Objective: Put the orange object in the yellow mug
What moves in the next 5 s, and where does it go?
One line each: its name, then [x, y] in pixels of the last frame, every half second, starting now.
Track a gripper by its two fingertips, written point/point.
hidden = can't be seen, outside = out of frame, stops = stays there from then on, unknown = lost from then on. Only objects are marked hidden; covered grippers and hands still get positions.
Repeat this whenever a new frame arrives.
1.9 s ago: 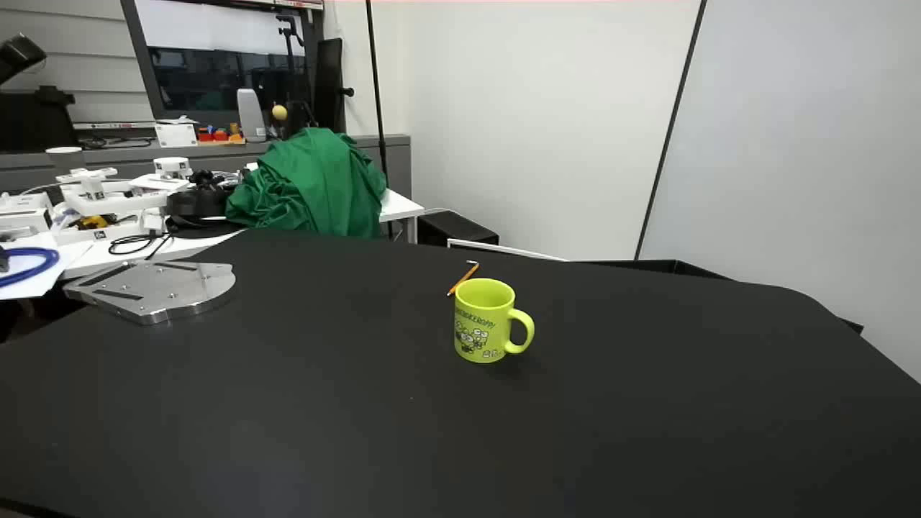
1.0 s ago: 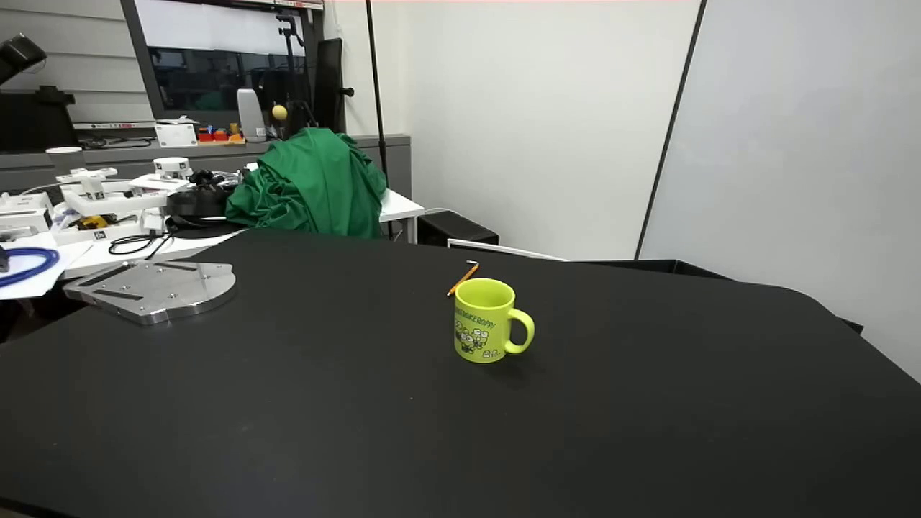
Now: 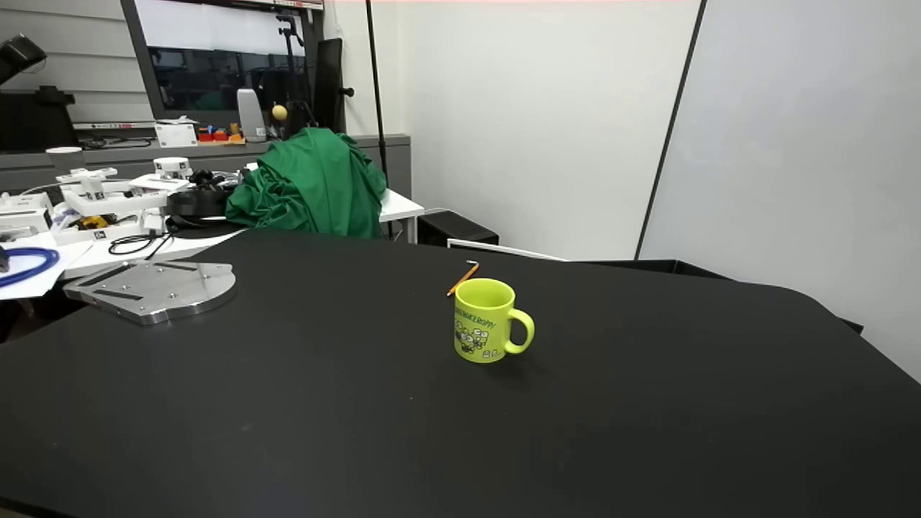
gripper: outside outside outside outside outside outside [479, 58]/[430, 50] [514, 136]/[467, 128] [510, 138]/[464, 130] [491, 164]/[449, 157] [486, 199]/[449, 191]

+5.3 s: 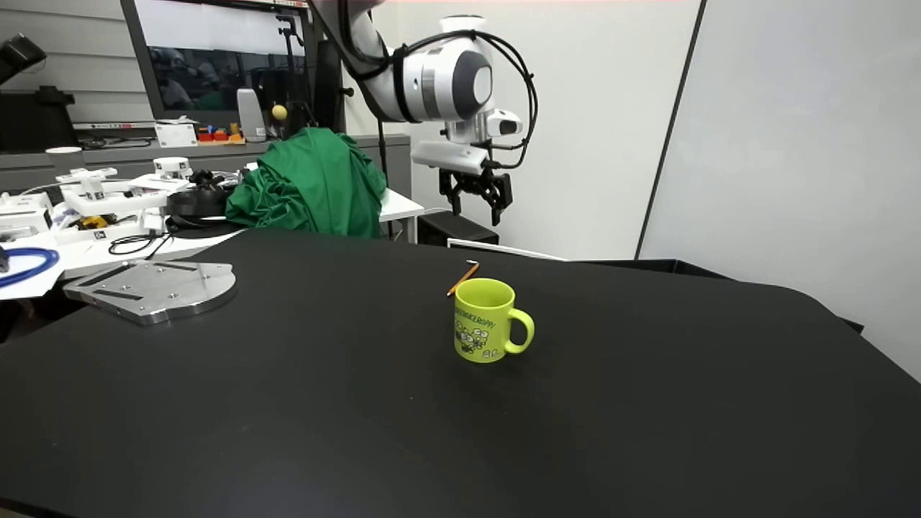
orange hex key: [463, 278] [463, 278] [463, 278] [463, 278] [463, 278] [463, 278] [463, 278] [464, 275] [469, 263] [473, 245] [475, 216]
gripper: [494, 224]/[459, 215] [488, 260]/[453, 251] [484, 283]/[451, 275] [475, 280]/[460, 276] [479, 276]/[463, 271] [478, 279]/[454, 273] [473, 281]/[457, 277] [473, 285]/[453, 280] [466, 281]/[463, 280] [474, 240]/[470, 239] [473, 198]/[468, 198]

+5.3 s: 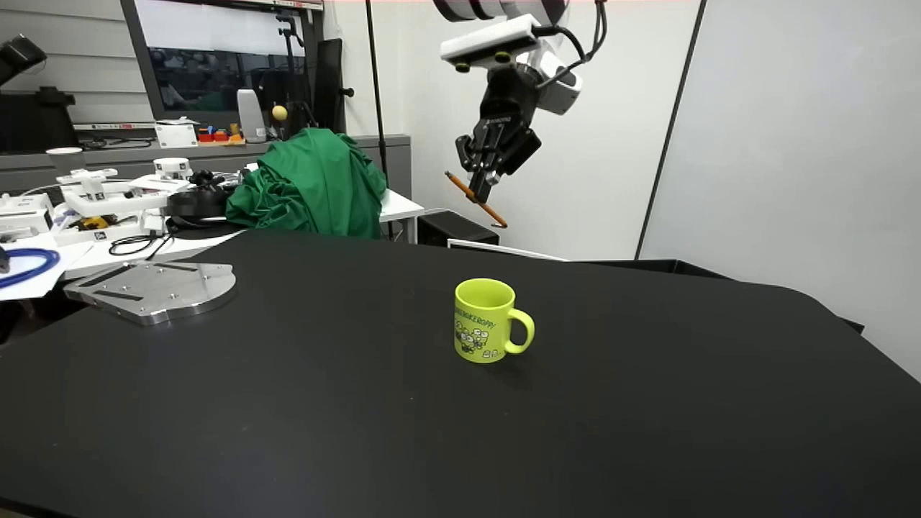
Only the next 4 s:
orange hex key: [476, 200] [473, 218] [469, 236] [468, 247] [473, 245] [478, 243] [479, 244] [473, 255] [474, 281]
gripper: [479, 202]/[474, 202] [477, 237]/[473, 235] [471, 246]/[467, 244] [465, 249]/[462, 246] [467, 238]/[464, 235] [478, 243]/[474, 241] [479, 247]/[475, 245] [473, 258]/[469, 256] [471, 281]/[468, 279]

